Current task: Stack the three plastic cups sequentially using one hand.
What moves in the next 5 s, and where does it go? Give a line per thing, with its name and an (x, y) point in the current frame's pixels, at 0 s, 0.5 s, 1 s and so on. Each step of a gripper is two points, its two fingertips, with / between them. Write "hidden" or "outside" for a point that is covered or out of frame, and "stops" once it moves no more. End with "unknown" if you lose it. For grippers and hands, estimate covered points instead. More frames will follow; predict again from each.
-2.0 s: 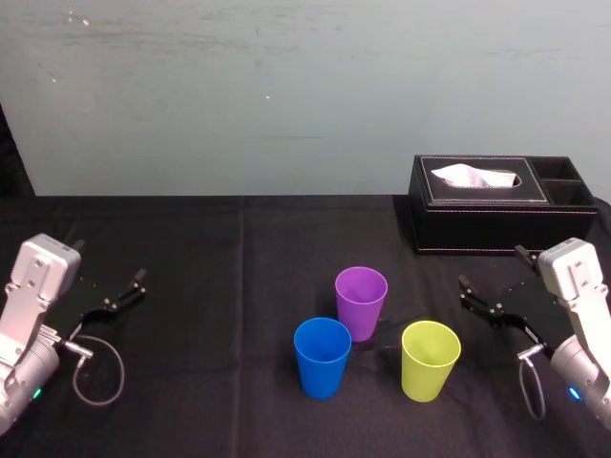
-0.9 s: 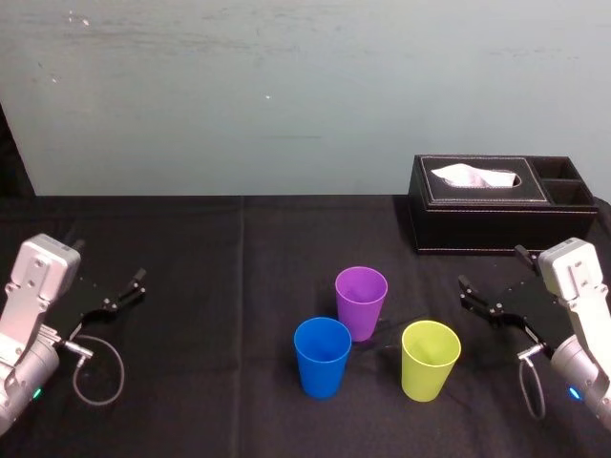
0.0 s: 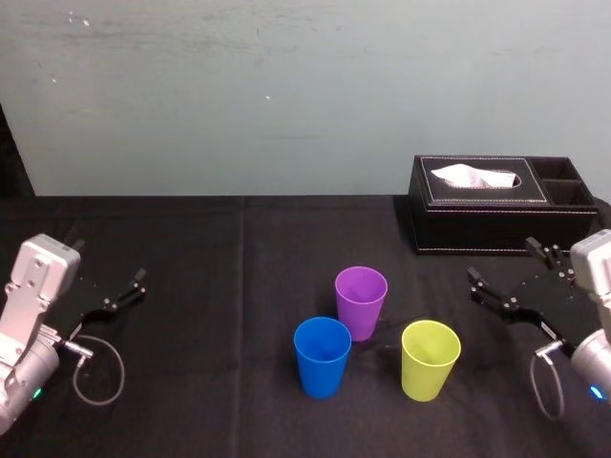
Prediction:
robot's right gripper: (472, 268)/(526, 241) (509, 338)/(562, 307) (486, 410)/(533, 371) (445, 403)/(490, 368) (427, 391)/(474, 360) (413, 379)/(460, 350) (405, 371)/(452, 343) (395, 366)/(442, 339) (391, 365)/(438, 338) (390, 363)/(437, 336) (395, 360)/(430, 339)

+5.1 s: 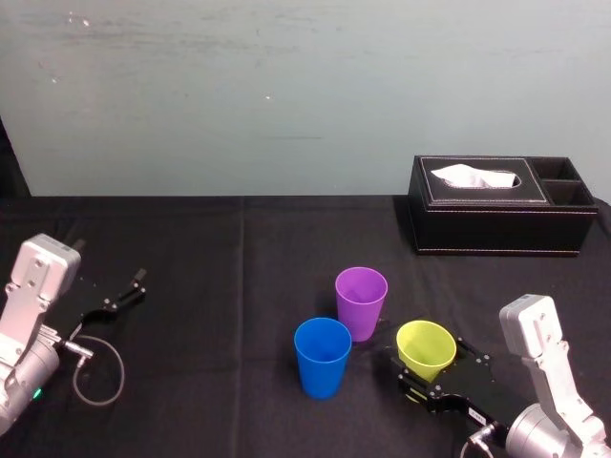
lime green plastic cup: (425, 361) (407, 311) (390, 262) (376, 238) (368, 251) (366, 257) (367, 261) (365, 274) (362, 292) stops
robot's right gripper: (395, 359)/(430, 339) (395, 313)/(431, 296) (367, 237)/(404, 221) (341, 232)/(377, 216) (335, 250)/(369, 234) (337, 253)/(371, 237) (339, 261)/(372, 245) (339, 260)/(373, 244) (334, 263)/(379, 242) (335, 259)/(381, 237) (364, 281)/(412, 251)

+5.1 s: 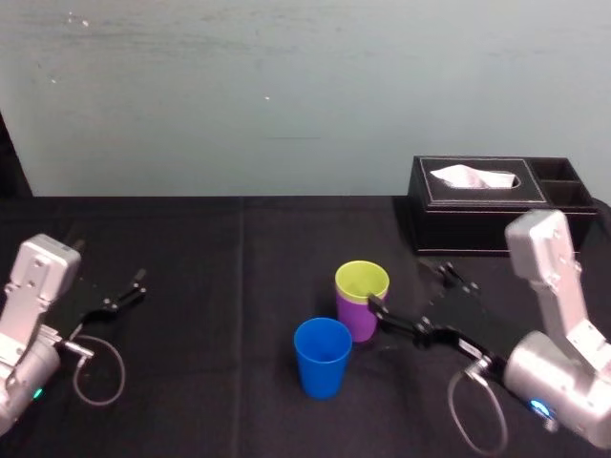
blue plastic cup: (323, 356) (323, 356) (323, 356) (323, 356) (323, 356) (323, 356) (323, 356) (323, 355) (326, 344) (336, 296) (352, 260)
robot's right gripper: (372, 303)/(420, 271) (368, 385)/(411, 345) (339, 402)/(382, 363) (312, 383)/(356, 346) (301, 368)/(346, 334) (298, 366)/(343, 333) (291, 363)/(336, 330) (292, 362)/(335, 331) (297, 358)/(330, 334) (299, 317)/(332, 292) (333, 247)/(366, 225)

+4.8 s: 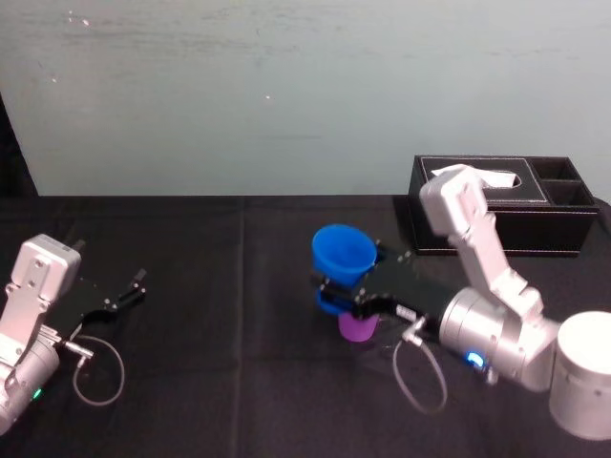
blue plastic cup: (342, 267) (367, 248) (370, 250) (369, 257) (368, 265) (363, 285) stops
robot's right gripper: (315, 269)/(348, 244) (344, 245)/(377, 225) (343, 251)/(376, 231) (344, 263)/(377, 243) (341, 264)/(380, 241) (338, 266)/(384, 239) (371, 239)/(421, 215) (423, 276)/(477, 258) (421, 319)/(474, 303) stops

